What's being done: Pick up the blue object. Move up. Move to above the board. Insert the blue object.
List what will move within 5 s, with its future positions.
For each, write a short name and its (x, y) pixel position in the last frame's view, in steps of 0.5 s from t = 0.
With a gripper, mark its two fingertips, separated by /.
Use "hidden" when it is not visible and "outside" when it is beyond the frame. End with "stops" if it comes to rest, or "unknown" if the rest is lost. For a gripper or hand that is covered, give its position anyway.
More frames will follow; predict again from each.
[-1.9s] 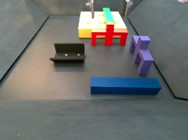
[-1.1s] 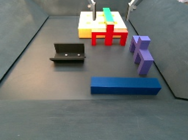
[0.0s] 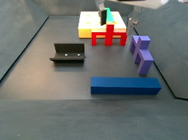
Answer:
long blue rectangular bar: (125, 86) (125, 86) (125, 86) (125, 86) (125, 86) (125, 85) (124, 84) (125, 84) (123, 82) (125, 69) (133, 41)
gripper: (103, 24)/(127, 32) (112, 31)/(134, 44) (115, 48)/(130, 64) (116, 62)/(124, 82) (116, 67)/(122, 88) (116, 70)/(123, 91) (120, 75)/(124, 87) (120, 76)/(124, 85) (120, 74)/(123, 83) (118, 74)/(121, 82) (121, 62)/(125, 71)

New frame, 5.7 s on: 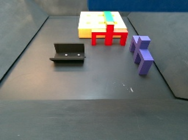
long blue rectangular bar: (144, 1) hidden hidden hidden hidden hidden hidden (100, 1) (98, 5) (96, 12) (95, 16)
gripper: outside outside outside outside outside outside outside outside (91, 2)/(99, 1) (92, 10)/(99, 9) (90, 13)/(97, 13)

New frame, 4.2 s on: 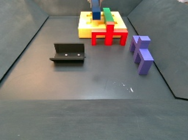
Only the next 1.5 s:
long blue rectangular bar: (96, 9) (96, 14) (95, 16) (95, 16)
gripper: (91, 6)/(98, 6) (92, 11)/(99, 11) (90, 13)/(97, 13) (90, 13)/(97, 13)

